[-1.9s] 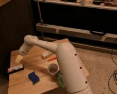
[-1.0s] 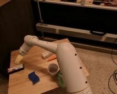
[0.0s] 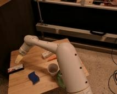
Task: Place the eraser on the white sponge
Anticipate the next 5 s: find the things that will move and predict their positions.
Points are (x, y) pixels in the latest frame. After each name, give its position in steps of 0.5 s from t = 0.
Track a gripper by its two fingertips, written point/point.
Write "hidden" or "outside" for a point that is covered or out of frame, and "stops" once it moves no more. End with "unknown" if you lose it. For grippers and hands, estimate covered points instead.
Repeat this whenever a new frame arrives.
robot's right gripper: (14, 63)/(18, 54) (14, 63)/(18, 54) (15, 63)/(18, 54) (12, 64)/(13, 54) (11, 64)/(12, 54) (12, 64)/(13, 54) (9, 70)/(9, 58) (8, 74)/(7, 62) (9, 74)/(9, 62) (14, 72)/(14, 60) (19, 69)/(18, 58)

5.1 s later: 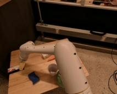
black eraser with white label: (16, 69) (16, 69) (16, 69) (14, 69) (11, 72) (13, 76) (14, 76) (18, 76) (23, 76) (29, 74) (31, 74)
robot's right gripper: (19, 69)/(18, 58) (20, 69)/(19, 59) (21, 69)/(20, 62) (19, 67)/(19, 65) (16, 69)/(16, 68) (19, 73)/(19, 72) (18, 73)/(18, 72) (24, 73)/(25, 72) (30, 75)/(30, 74) (35, 73)/(35, 72) (38, 73)/(38, 72)

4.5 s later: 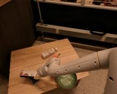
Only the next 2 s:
black eraser with white label: (29, 74) (31, 74) (33, 74) (32, 75) (31, 76)
robot's right gripper: (35, 73)/(35, 72) (38, 73)/(38, 72) (37, 75)/(39, 70) (36, 81)/(39, 68) (36, 83)/(40, 70)

